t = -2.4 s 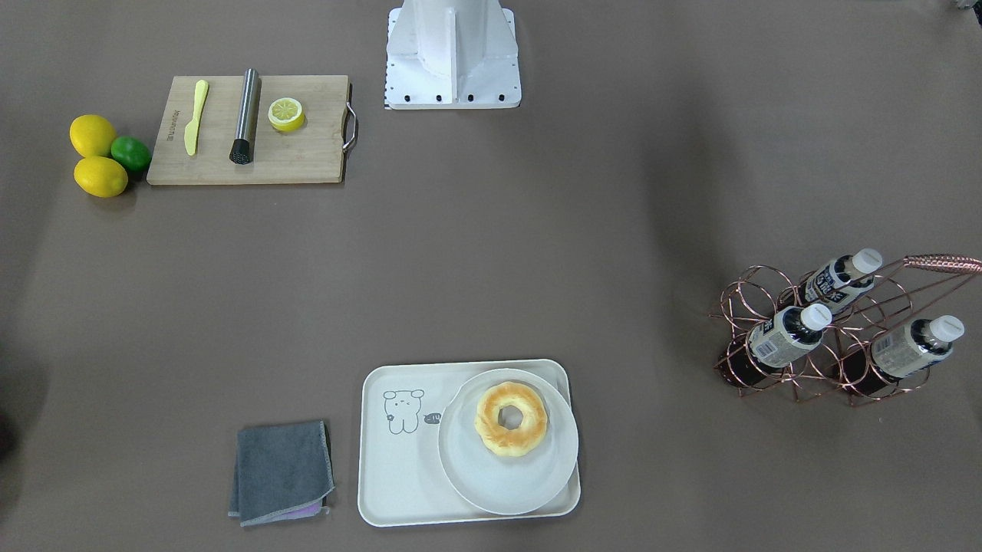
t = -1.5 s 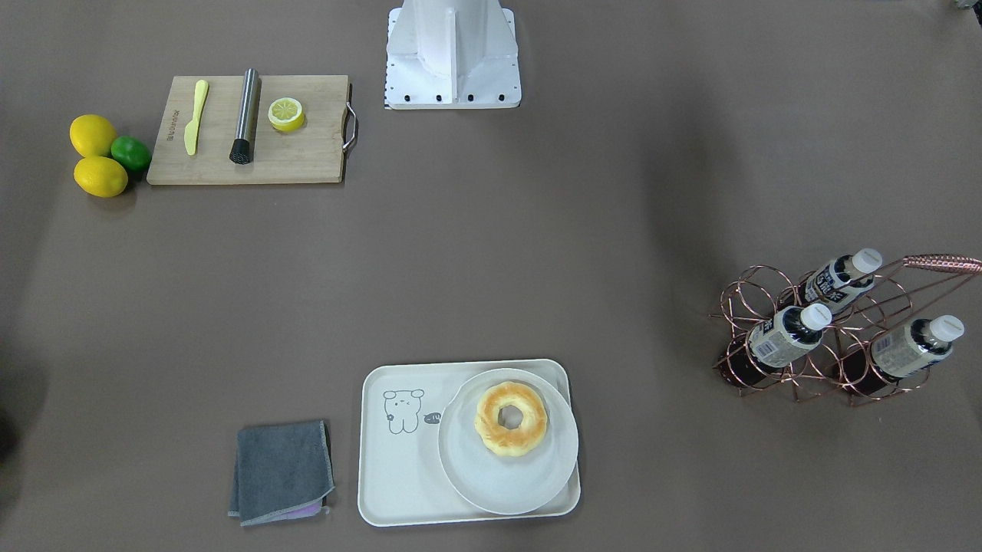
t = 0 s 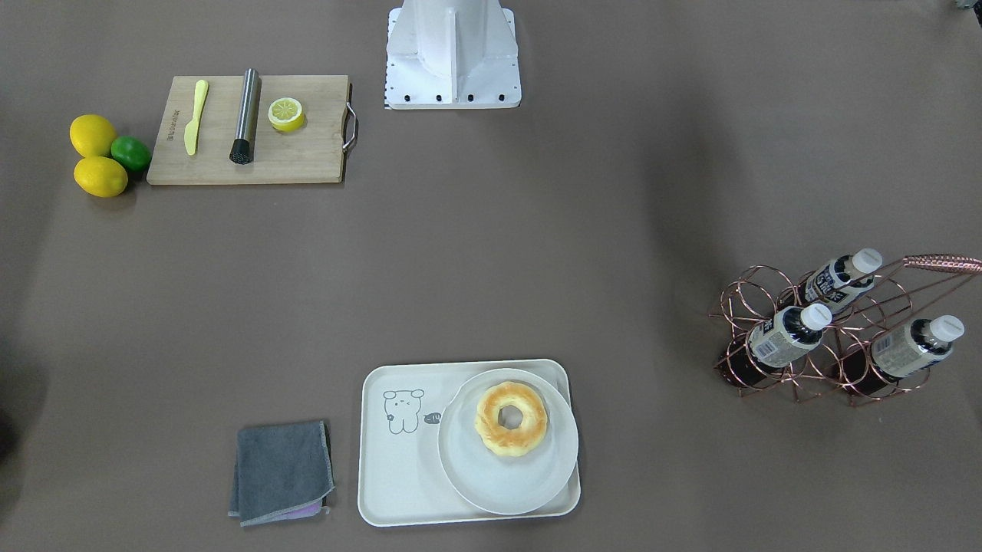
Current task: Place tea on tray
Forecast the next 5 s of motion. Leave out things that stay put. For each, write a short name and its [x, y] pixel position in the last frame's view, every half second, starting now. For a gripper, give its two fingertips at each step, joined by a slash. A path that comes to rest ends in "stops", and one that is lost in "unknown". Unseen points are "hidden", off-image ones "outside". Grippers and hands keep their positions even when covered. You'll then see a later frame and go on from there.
robot's left gripper: outside outside outside outside outside outside outside/[966, 199] [963, 222]/[904, 201] [907, 222]/[849, 209] [876, 252]/[817, 242] [882, 273]/[820, 262]

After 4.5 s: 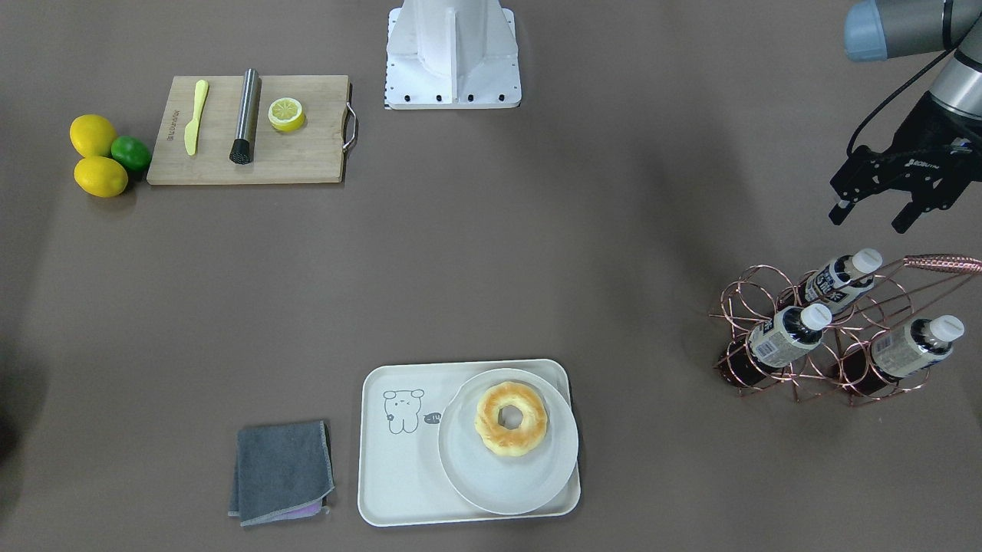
tea bottle with white cap: [824, 288] [824, 288] [826, 288] [833, 287] [846, 282] [873, 271] [867, 266] [776, 229] [684, 193] [601, 177] [480, 188]
robot's left gripper: [875, 255]/[816, 245] [883, 274]/[821, 263] [890, 283]/[830, 273] [867, 286]/[843, 282] [870, 281]/[846, 277] [948, 247]/[917, 243] [979, 188]/[946, 184] [872, 127]/[845, 123] [699, 141]/[674, 138] [547, 153]/[522, 153] [478, 157]/[455, 158]

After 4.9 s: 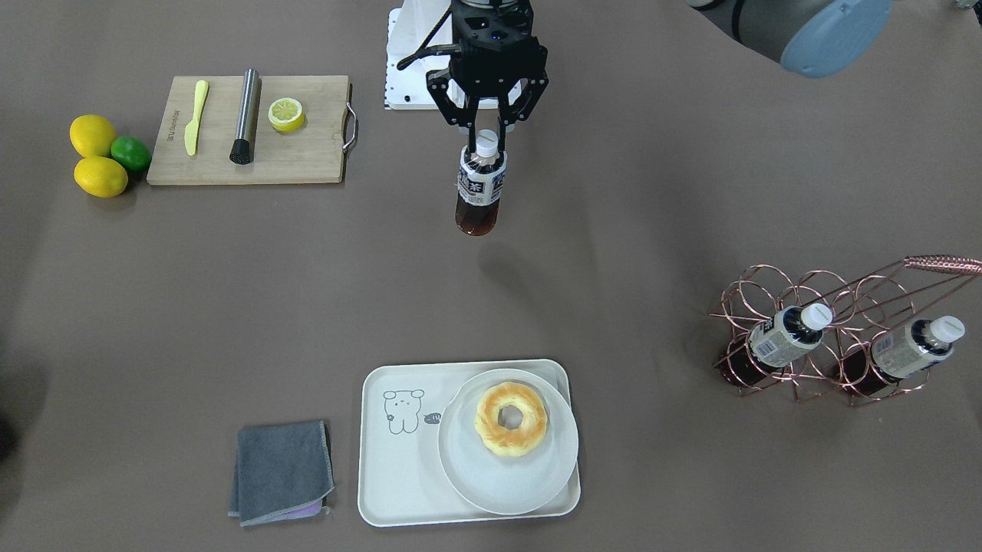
tea bottle with white cap: [480, 187] [475, 197] [469, 207] stops
robot's left gripper: [483, 156]/[459, 156] [466, 172]/[444, 173] [473, 181]/[451, 182] [503, 161]/[438, 158] [593, 175]/[527, 169] [672, 214]/[606, 213] [860, 224]/[788, 224] outside/[965, 209] outside outside outside
robot's right gripper: outside outside outside outside outside outside outside [167, 251]/[97, 263] [330, 198]/[258, 204] [433, 157]/[365, 155] [477, 161]/[412, 155]

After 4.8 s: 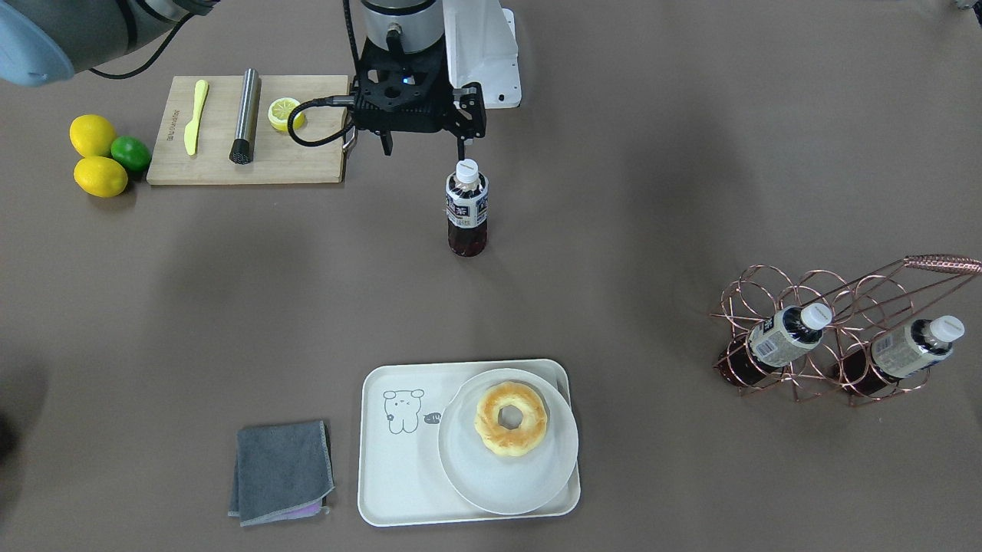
tea bottle with white cap: [466, 212] [466, 212] [466, 212] [465, 214] [462, 219] [452, 238] [409, 323] [381, 388] [387, 411] [391, 431] [391, 431]
robot's right gripper: [468, 158]/[403, 153] [488, 169]/[424, 164] [490, 172]/[431, 168] [480, 175]/[442, 173] [472, 177]/[450, 176] [447, 199]/[423, 198] [383, 299]/[353, 299] [362, 401]/[331, 401] [376, 408]/[347, 409] [390, 403]/[362, 405] [398, 403]/[368, 406]

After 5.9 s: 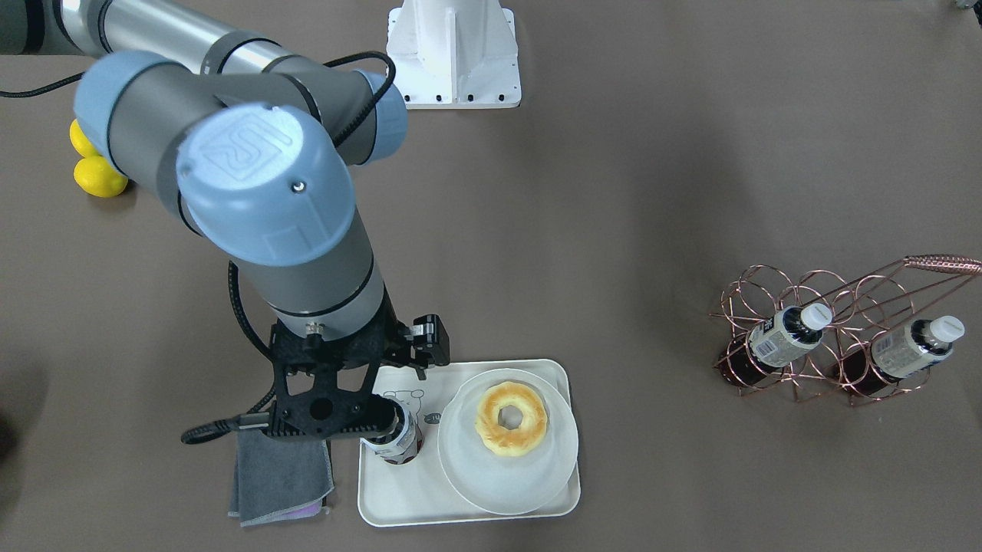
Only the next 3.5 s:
robot's right gripper: [388, 303]/[299, 305] [187, 225]/[97, 224] outside outside outside outside outside outside

